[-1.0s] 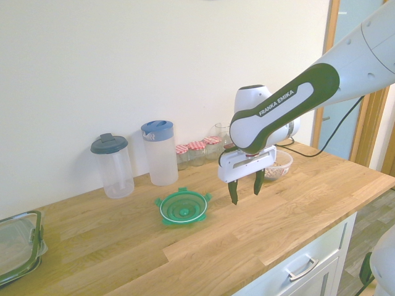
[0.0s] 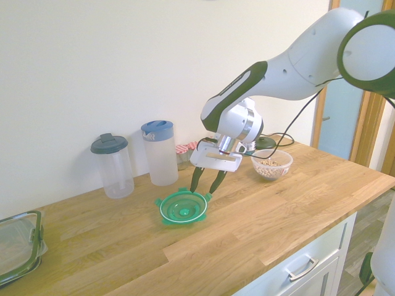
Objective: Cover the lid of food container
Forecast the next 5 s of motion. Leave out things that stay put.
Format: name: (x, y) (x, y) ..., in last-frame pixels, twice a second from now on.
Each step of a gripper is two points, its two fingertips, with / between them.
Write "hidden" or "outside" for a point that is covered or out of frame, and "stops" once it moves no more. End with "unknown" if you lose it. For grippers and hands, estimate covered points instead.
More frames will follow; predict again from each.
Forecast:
green round plastic lid: (183, 207) (183, 207) (183, 207) (183, 207) (183, 207) (181, 208) (180, 209) (180, 205) (205, 161) (239, 138) (266, 128)
robot gripper: (192, 192)/(210, 193) (184, 193)/(202, 196) (180, 195)/(199, 199) (179, 198)/(199, 201) (182, 199)/(201, 203) (186, 203)/(197, 205) (191, 207)/(194, 207) (190, 202)/(194, 201) (214, 151)/(218, 148) (242, 128)/(245, 124) (264, 121)/(267, 117)

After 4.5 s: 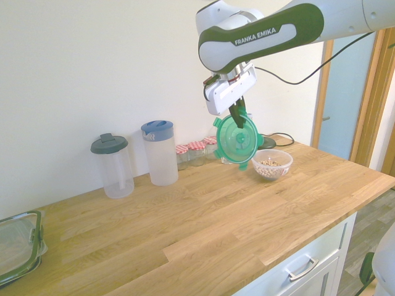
green round plastic lid: (238, 139) (264, 129) (291, 119) (294, 123) (285, 135) (282, 141) (279, 145) (274, 148) (270, 151) (267, 153) (267, 154)
robot gripper: (241, 128)/(244, 125) (263, 121)/(265, 118) (285, 114)/(286, 111) (287, 121)/(288, 117) (278, 133)/(278, 129) (274, 139)/(274, 136) (270, 145)/(272, 139) (266, 150)/(269, 139) (261, 156)/(267, 139) (255, 159)/(263, 138) (248, 158)/(259, 137)

